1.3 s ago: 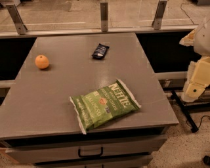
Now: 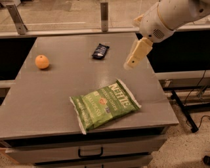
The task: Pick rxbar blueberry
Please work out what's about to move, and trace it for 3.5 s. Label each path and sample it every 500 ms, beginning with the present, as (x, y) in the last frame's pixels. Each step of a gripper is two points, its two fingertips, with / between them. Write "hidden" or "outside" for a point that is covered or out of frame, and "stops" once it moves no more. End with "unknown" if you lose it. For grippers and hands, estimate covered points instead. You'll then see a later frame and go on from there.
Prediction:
dark blue RXBAR snack bar: (100, 52) (100, 52) (100, 52) (100, 52) (100, 52) (100, 51) (100, 51) (99, 46)
robot gripper: (127, 67)/(133, 23) (117, 65)/(126, 26) (108, 63)/(120, 29) (100, 61)/(113, 33) (95, 60)/(107, 40) (93, 58)/(102, 44) (94, 54)/(97, 47) (93, 49)/(96, 42)

